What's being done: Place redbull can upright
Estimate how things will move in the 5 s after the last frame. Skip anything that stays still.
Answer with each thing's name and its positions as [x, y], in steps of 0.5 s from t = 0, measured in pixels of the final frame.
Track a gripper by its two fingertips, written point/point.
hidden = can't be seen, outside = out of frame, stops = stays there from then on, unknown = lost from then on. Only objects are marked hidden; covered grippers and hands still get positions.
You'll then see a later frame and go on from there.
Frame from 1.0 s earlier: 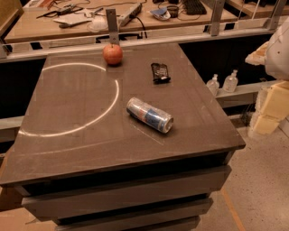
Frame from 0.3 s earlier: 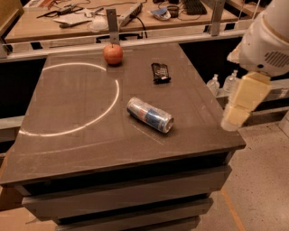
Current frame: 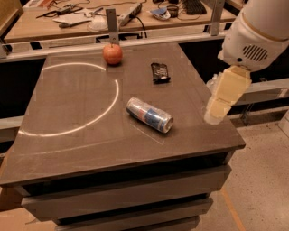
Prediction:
Red Bull can: [150, 115] [150, 115] [150, 115] [150, 115] [150, 115] [150, 115] [150, 115] [150, 115] [150, 115] [148, 110] [143, 98]
robot gripper with yellow fingers: [211, 121]/[219, 57] [205, 122]/[215, 59] [193, 127]/[206, 65] [162, 131]/[187, 73] [142, 132]/[174, 80] [128, 132]/[165, 86] [115, 131]/[157, 92] [118, 126]/[153, 94] [131, 118]/[144, 103] [129, 110]/[142, 97] [123, 92]/[136, 80]

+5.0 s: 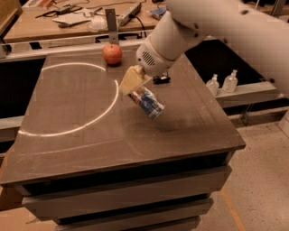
Red Bull can: [143, 98] [143, 87] [144, 86] [150, 91] [154, 93] [155, 95] [156, 97] [158, 100] [161, 103] stops
robot gripper with yellow fingers: [123, 92]/[136, 80] [124, 76]/[134, 66] [129, 74]/[137, 63] [139, 81]/[145, 69] [145, 84]/[152, 73] [147, 88]/[154, 75] [149, 91]/[156, 77] [153, 100]/[162, 77] [161, 120]/[173, 72] [181, 119]/[196, 69] [200, 119]/[219, 66]

